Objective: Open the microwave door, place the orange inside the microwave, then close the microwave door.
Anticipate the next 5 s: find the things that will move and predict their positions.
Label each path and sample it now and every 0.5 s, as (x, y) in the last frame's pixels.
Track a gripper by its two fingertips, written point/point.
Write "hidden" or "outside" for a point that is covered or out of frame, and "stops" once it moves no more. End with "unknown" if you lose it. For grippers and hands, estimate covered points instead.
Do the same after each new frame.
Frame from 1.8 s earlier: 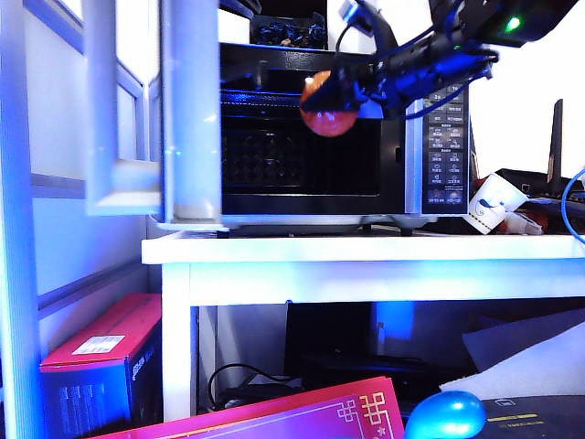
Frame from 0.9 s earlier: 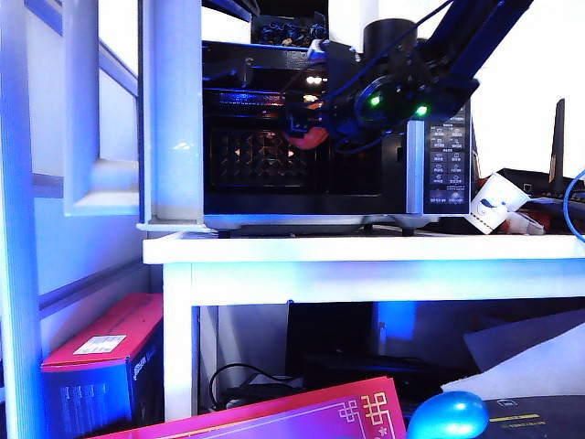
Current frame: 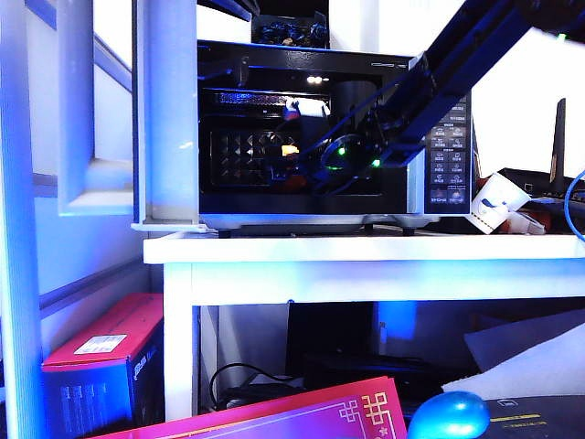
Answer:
orange: (291, 167) (287, 160) (284, 157) (283, 166) (287, 171) (290, 171) stops
black microwave door: (165, 110) (162, 110) (153, 110) (147, 110) (147, 110) (133, 110) (101, 110) (99, 110) (104, 110) (110, 110) (111, 110)
robot's left gripper: (252, 25)/(260, 20) (252, 26)/(260, 21) (251, 26)/(259, 21) (250, 26)/(258, 21) (250, 27)/(258, 22) (250, 29)/(258, 24) (248, 35)/(256, 30) stops
robot's right gripper: (260, 172)/(294, 173) (259, 164)/(293, 165) (254, 158)/(288, 159) (251, 169)/(291, 170) (252, 170)/(292, 172) (256, 181)/(296, 178) (256, 177)/(295, 173) (259, 183)/(299, 180) (265, 180)/(306, 177) (269, 176)/(310, 175) (277, 167)/(320, 162)

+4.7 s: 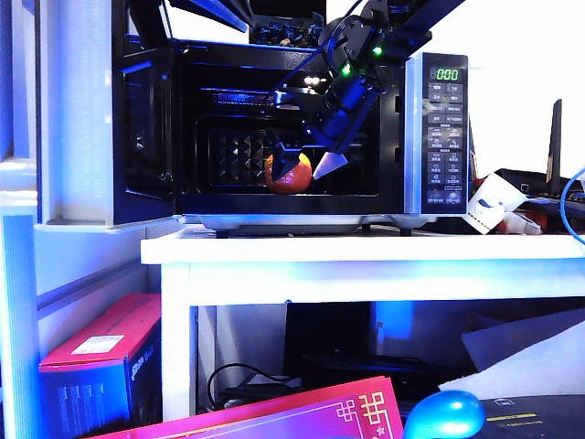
orange: (288, 172) (294, 174) (274, 176) (256, 179) (253, 179) (267, 177) (274, 176) (268, 175) (267, 175) hidden hidden
black microwave door: (111, 110) (111, 110) (111, 110) (111, 110) (111, 110) (111, 110) (111, 110) (117, 110) (141, 110) (232, 108) (276, 110)
robot's left gripper: (249, 35)/(257, 30) (249, 35)/(257, 30) (250, 35)/(257, 30) (246, 2)/outside outside outside outside outside (121, 0)/(121, 0) outside (239, 12)/(240, 11)
robot's right gripper: (270, 178)/(312, 177) (276, 168)/(319, 165) (283, 168)/(327, 169) (305, 106)/(351, 114) outside outside outside outside outside outside outside

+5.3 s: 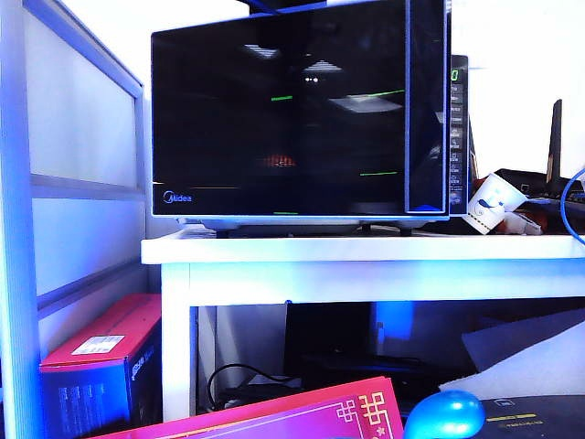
black microwave door: (292, 112) (292, 126) (295, 123) (293, 125) stops
robot's left gripper: (286, 18)/(287, 17) (302, 50)/(303, 50) (325, 66)/(325, 66) (320, 69)/(321, 69) (334, 86)/(335, 86) (350, 67)/(351, 67) (353, 80)/(354, 80) (346, 76)/(346, 76) outside outside outside

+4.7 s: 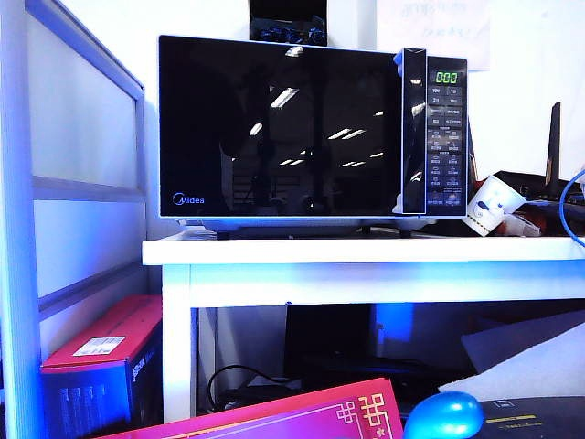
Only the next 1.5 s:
robot's left gripper: outside outside (88, 106)/(89, 105) (57, 244)/(58, 244)
robot's right gripper: outside outside (583, 61)/outside outside

